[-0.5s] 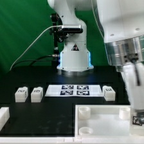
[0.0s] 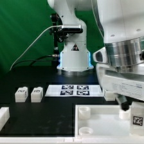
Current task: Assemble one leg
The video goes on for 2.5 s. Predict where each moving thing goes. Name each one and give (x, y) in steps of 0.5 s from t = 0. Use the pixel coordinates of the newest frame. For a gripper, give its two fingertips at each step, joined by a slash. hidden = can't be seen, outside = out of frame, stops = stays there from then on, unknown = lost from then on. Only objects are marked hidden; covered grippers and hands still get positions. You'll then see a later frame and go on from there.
gripper: (129, 111)/outside (124, 112)/outside (131, 112)/(140, 116) (137, 111)/(136, 117) (137, 109)/(134, 119) (137, 108)/(134, 120)

